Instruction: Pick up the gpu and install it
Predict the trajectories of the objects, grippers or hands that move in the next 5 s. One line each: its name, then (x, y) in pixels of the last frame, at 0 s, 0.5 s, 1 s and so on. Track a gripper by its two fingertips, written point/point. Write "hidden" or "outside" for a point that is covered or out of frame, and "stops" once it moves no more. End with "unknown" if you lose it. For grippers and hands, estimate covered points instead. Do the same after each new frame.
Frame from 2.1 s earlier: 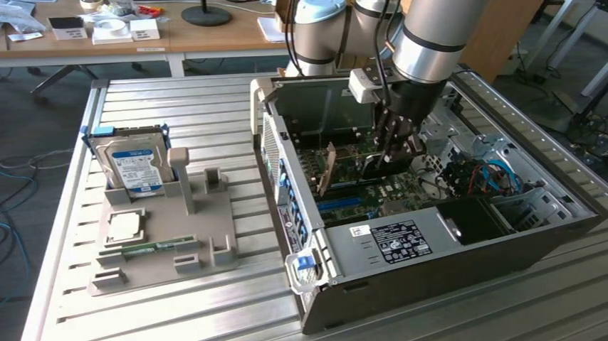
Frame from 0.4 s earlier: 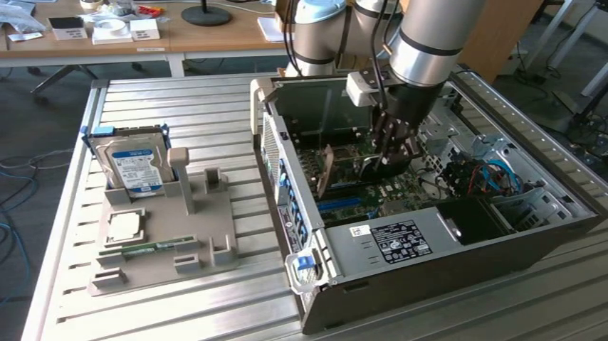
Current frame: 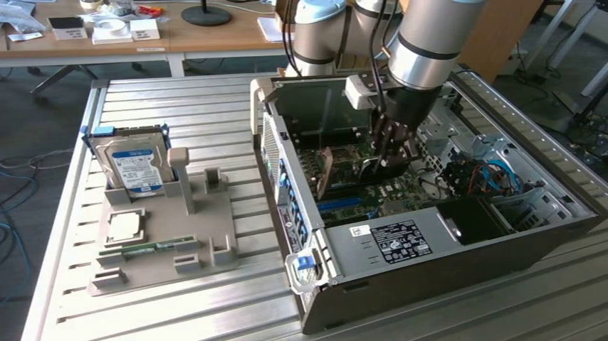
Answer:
graphics card: (362, 173) (361, 175) (361, 176) (360, 177) (359, 178) (358, 179) (356, 180) (355, 181) (353, 182) stops
robot gripper: (384, 170)/(380, 163) (383, 172)/(379, 164) (382, 173)/(379, 166) (382, 174)/(378, 167) (381, 175)/(377, 167) (380, 176)/(376, 168) (378, 177)/(374, 170) (376, 178)/(372, 170) (374, 179)/(370, 171) stops

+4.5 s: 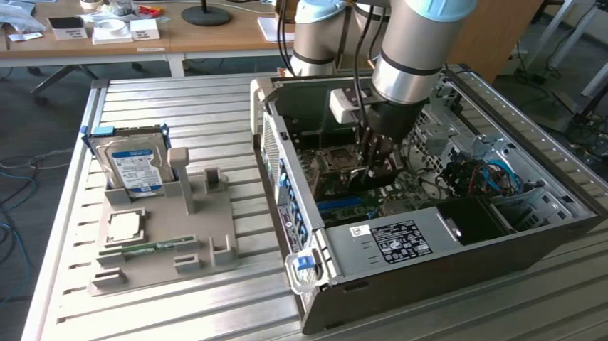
graphics card: (351, 183) (349, 183) (348, 184) (346, 184) (345, 185) (344, 186) (343, 186) (343, 186) stops
robot gripper: (371, 180)/(368, 172) (370, 181)/(367, 173) (369, 181)/(365, 173) (367, 182)/(363, 174) (366, 182)/(362, 175) (365, 183)/(361, 175) (364, 183)/(360, 176) (363, 183)/(360, 176) (362, 184)/(359, 176) stops

